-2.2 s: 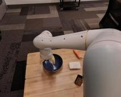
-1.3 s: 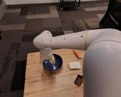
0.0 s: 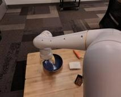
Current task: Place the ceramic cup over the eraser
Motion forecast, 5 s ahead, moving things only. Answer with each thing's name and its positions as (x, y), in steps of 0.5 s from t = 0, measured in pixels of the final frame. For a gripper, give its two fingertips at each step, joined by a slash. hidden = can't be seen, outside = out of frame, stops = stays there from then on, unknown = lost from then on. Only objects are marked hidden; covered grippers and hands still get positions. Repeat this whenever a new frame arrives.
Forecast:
robot's right gripper: (43, 63)/(54, 62) (43, 63)/(54, 62) (43, 63)/(54, 62) (43, 63)/(54, 62) (43, 63)/(54, 62) (43, 63)/(54, 62) (43, 63)/(54, 62) (45, 63)/(57, 62) (53, 61)/(65, 61) (53, 61)/(65, 61) (55, 61)/(67, 62)

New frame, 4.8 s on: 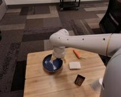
robot's right gripper: (53, 61)/(65, 61) (62, 61)/(74, 64) (80, 63)/(93, 68) (84, 65)/(98, 72) (84, 65)/(98, 72) (89, 66)/(103, 74) (101, 73)/(117, 83) (100, 78)/(117, 87) (97, 79)/(113, 86) (98, 78)/(114, 86) (97, 79)/(112, 86)

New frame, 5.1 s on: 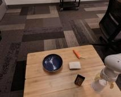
white ceramic cup: (99, 85) (99, 85) (93, 75) (89, 69) (84, 70) (82, 75) (83, 78) (82, 81) (81, 83) stops
robot's right gripper: (98, 80)/(110, 85) (101, 78)/(106, 80) (94, 68)/(98, 69) (90, 61)/(95, 63) (83, 64)/(88, 66) (85, 69)/(89, 71) (86, 73)/(90, 75) (84, 77)/(88, 79) (84, 77)/(87, 79) stops

